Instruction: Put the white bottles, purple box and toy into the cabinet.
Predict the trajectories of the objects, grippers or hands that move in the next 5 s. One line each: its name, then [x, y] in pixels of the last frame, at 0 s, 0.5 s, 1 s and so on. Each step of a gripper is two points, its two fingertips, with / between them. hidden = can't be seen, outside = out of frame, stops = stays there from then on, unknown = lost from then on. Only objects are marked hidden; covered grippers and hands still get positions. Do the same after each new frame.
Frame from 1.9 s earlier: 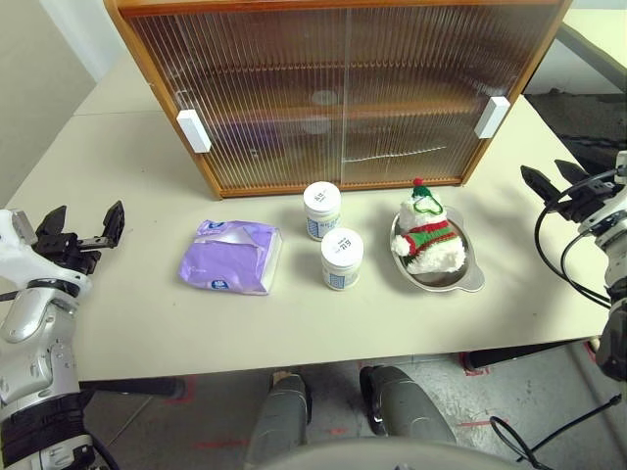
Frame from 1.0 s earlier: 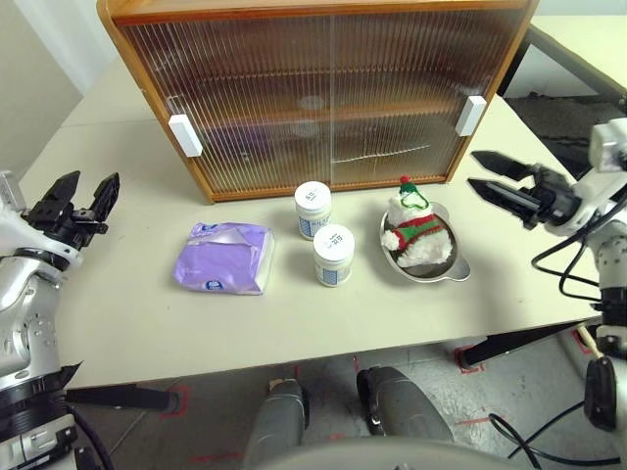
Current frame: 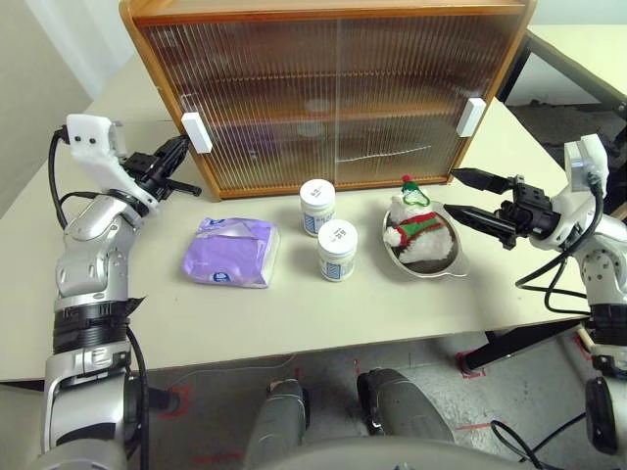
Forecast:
ribbed glass sliding door: [256, 102] [274, 102] [321, 101] [379, 100] [374, 100] [366, 100] [364, 102] [364, 103] [373, 105] [377, 105] [379, 105]
ribbed glass sliding door: [412, 97] [407, 97] [404, 97] [395, 97] [389, 97] [382, 97] [382, 99] [380, 101] [388, 103] stops
purple tissue pack: [230, 253] [226, 257] [227, 257] [221, 262] [215, 264] [209, 269] [208, 269] [208, 260] [219, 164] [224, 111] [234, 83]
white bottle with blue label: [317, 207] [313, 209] [314, 208] [308, 211] [302, 211] [297, 214] [296, 215] [296, 215] [303, 215] stops
white bottle with blue label: [337, 250] [335, 252] [334, 250] [329, 254] [325, 254] [320, 256] [318, 258] [318, 258] [324, 257] stops
left gripper: [186, 134]/[190, 137] [204, 133]/[208, 136] [252, 133]/[256, 136] [294, 137]/[301, 142] [238, 153]/[262, 166] [159, 226]/[196, 232] [168, 261]/[197, 261] [186, 259]/[193, 258] [196, 173]/[201, 170] [200, 122]/[206, 120] [208, 87]/[215, 85]
right gripper: [451, 171]/[443, 206] [450, 173]/[442, 207] [450, 172]/[442, 207] [449, 170]/[442, 207] [444, 169]/[438, 207] [440, 169]/[435, 208] [437, 167]/[433, 204] [436, 168]/[431, 206] [433, 164]/[428, 202] [428, 163]/[422, 201] [422, 166]/[417, 205]

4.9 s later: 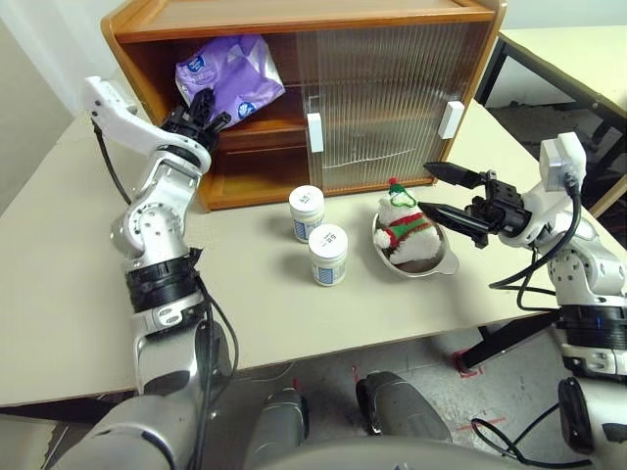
purple tissue pack: [230, 81] [249, 89] [251, 89] [251, 86] [247, 85] [239, 83] [238, 83] [239, 82] [242, 82] stops
left gripper: [206, 91]/[212, 89] [219, 72]/[226, 70] [209, 116]/[241, 113] [228, 106]/[241, 106] [241, 116]/[252, 119] [249, 139]/[270, 147] [245, 196]/[274, 208] [260, 224]/[288, 242] [276, 224]/[301, 245] [289, 220]/[312, 243] [299, 217]/[320, 241]
right gripper: [423, 164]/[417, 204] [419, 170]/[413, 211] [411, 177]/[407, 218] stops

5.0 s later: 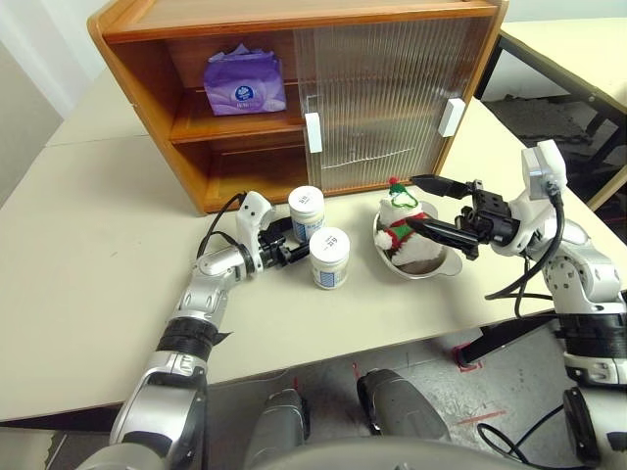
ribbed glass sliding door: [378, 104] [377, 103] [376, 103] [376, 103] [376, 103] [376, 103] [378, 103] [381, 103] [385, 103] [392, 103] [392, 103]
ribbed glass sliding door: [393, 102] [392, 101] [391, 101] [391, 101] [391, 101] [391, 101] [392, 101] [394, 101] [398, 101] [406, 101] [406, 101]
purple tissue pack: [245, 82] [243, 81] [241, 80] [241, 80] [240, 80] [241, 81] [243, 81] [247, 81] [251, 79] [260, 78] [260, 77]
white bottle with blue label: [307, 214] [272, 194] [245, 172] [250, 167] [255, 163] [258, 162] [262, 162] [265, 161] [269, 159] [275, 158] [275, 158]
left gripper: [299, 217]/[320, 241] [267, 200]/[291, 215] [240, 180]/[268, 189] [242, 175]/[271, 183] [244, 170]/[274, 177] [242, 172]/[279, 179] [238, 178]/[274, 185] [234, 178]/[253, 184] [238, 174]/[244, 177] [242, 173]/[248, 175] [249, 171]/[255, 173]

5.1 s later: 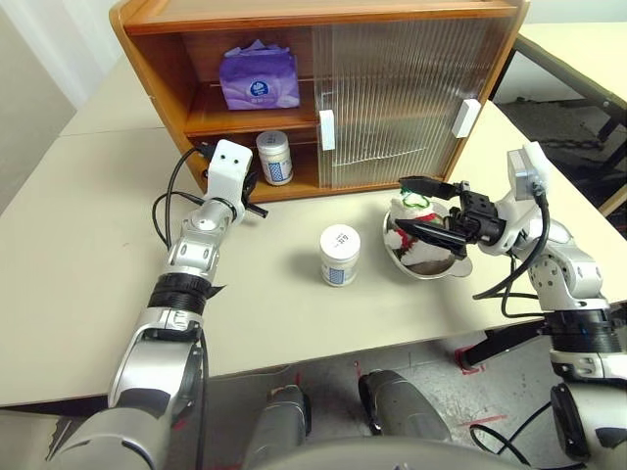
ribbed glass sliding door: [392, 103] [387, 102] [379, 102] [374, 101] [366, 102] [353, 103] stops
ribbed glass sliding door: [406, 101] [401, 100] [393, 100] [387, 99] [377, 99] [364, 99] stops
purple tissue pack: [260, 77] [253, 78] [244, 80] [239, 80] [230, 83] [216, 87] stops
white bottle with blue label: [340, 255] [336, 255] [330, 255] [328, 254] [323, 255] [314, 256] [313, 257] [312, 257] [312, 258] [312, 257] [275, 218]
left gripper: [251, 170]/[257, 172] [244, 164]/[250, 166] [241, 161]/[247, 163] [248, 158]/[254, 160] [263, 155]/[269, 158] [259, 156]/[265, 159] [244, 180]/[270, 194] [261, 240]/[280, 267] [299, 254]/[317, 288] [317, 254]/[332, 283] [276, 218]/[301, 235]
right gripper: [398, 180]/[394, 220] [399, 179]/[395, 220] [400, 178]/[396, 220] [401, 180]/[397, 221] [402, 180]/[397, 221] [403, 180]/[398, 222] [404, 182]/[399, 225] [404, 186]/[405, 232] [394, 187]/[395, 232] [390, 184]/[390, 229] [390, 181]/[390, 226]

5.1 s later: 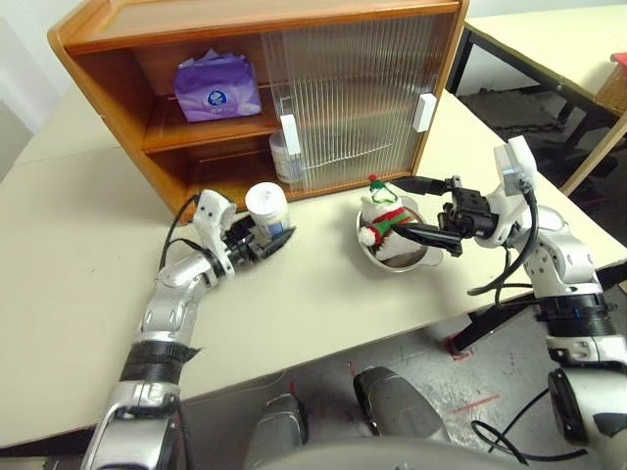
ribbed glass sliding door: [354, 104] [360, 103] [363, 104] [363, 104] [363, 104] [364, 104] [368, 104] [390, 103] [377, 104] [368, 105] [339, 107]
ribbed glass sliding door: [366, 100] [371, 100] [373, 101] [374, 101] [374, 101] [375, 101] [378, 102] [403, 101] [389, 102] [380, 102] [361, 102]
purple tissue pack: [218, 87] [224, 86] [229, 86] [230, 85] [229, 85] [230, 85] [233, 85] [257, 79] [243, 83] [236, 85] [216, 91]
white bottle with blue label: [287, 157] [292, 156] [295, 156] [296, 156] [295, 156] [296, 156] [298, 155] [317, 153] [307, 154] [300, 156] [285, 159]
white bottle with blue label: [269, 212] [251, 184] [241, 172] [241, 167] [239, 166] [242, 167] [246, 167] [266, 162] [254, 164] [248, 166] [231, 172]
left gripper: [269, 212]/[296, 227] [245, 186]/[272, 195] [234, 174]/[262, 181] [233, 168]/[262, 175] [225, 165]/[264, 170] [231, 184]/[269, 188] [281, 160]/[310, 173] [326, 147]/[332, 150] [352, 146]/[357, 149] [322, 124]/[327, 127] [293, 126]/[298, 129]

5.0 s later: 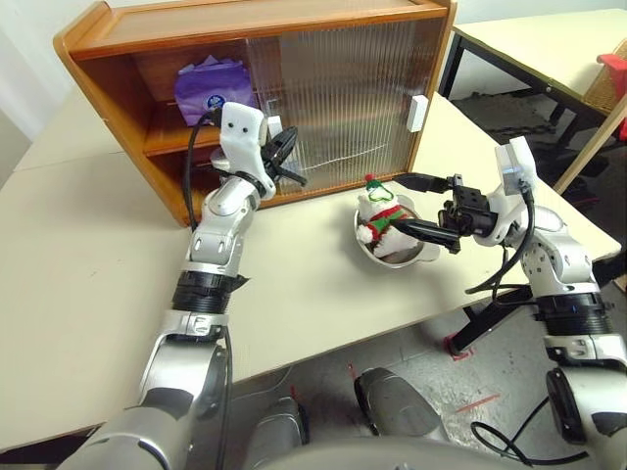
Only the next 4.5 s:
ribbed glass sliding door: [339, 107] [296, 112] [246, 117] [211, 120] [223, 117] [228, 115] [231, 116] stops
ribbed glass sliding door: [361, 102] [357, 103] [358, 103] [362, 103] [372, 105] [381, 103] [380, 104] [381, 104] [367, 105] [318, 109]
purple tissue pack: [216, 91] [213, 92] [214, 92] [216, 91] [224, 89] [229, 87] stops
white bottle with blue label: [285, 159] [282, 160] [283, 160] [285, 160] [293, 159] [299, 157] stops
white bottle with blue label: [231, 172] [228, 173] [229, 173] [231, 173] [240, 170] [244, 168] stops
left gripper: [293, 126]/[298, 129] [249, 130]/[254, 133] [192, 141]/[197, 144] [161, 148]/[166, 151] [175, 165]/[215, 180] [182, 239]/[212, 273] [185, 248]/[217, 292] [190, 251]/[221, 296] [193, 251]/[224, 295] [193, 249]/[225, 292]
right gripper: [391, 177]/[389, 221] [390, 179]/[388, 223] [387, 180]/[387, 224] [384, 179]/[384, 223] [405, 159]/[400, 198] [464, 119]/[461, 122] [471, 120]/[468, 123] [453, 117]/[450, 120] [438, 116]/[435, 121] [391, 123]/[388, 127]

